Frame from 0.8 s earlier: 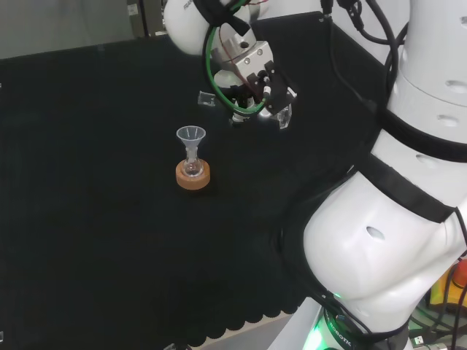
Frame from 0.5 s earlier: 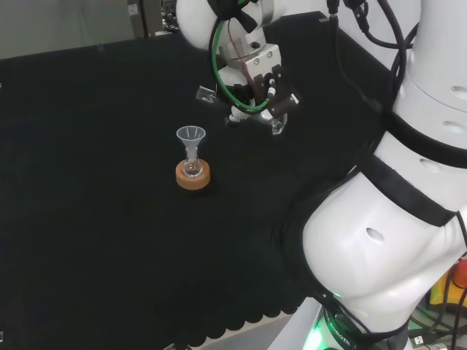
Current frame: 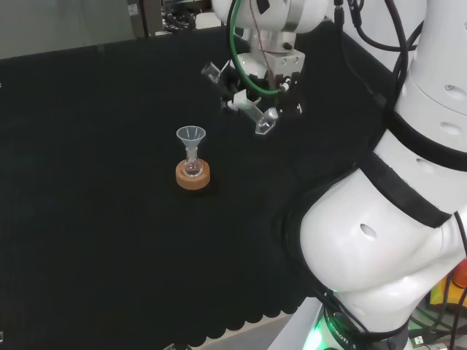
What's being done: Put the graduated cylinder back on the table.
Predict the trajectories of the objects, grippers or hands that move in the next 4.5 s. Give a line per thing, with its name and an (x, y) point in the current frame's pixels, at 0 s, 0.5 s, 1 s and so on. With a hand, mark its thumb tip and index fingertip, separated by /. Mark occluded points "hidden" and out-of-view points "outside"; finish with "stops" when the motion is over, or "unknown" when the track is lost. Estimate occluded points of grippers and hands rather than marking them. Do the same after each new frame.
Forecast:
clear graduated cylinder: (239, 97) (252, 52) (253, 64) (249, 86) (242, 104) (235, 101) stops
robot hand: (224, 106)/(220, 87) (237, 57)/(236, 39) (240, 67)/(240, 50) (237, 86)/(238, 71) (231, 103)/(231, 90) (224, 101)/(225, 90) (226, 103)/(224, 90) (227, 104)/(223, 90) (228, 100)/(224, 81) (228, 93)/(227, 70)

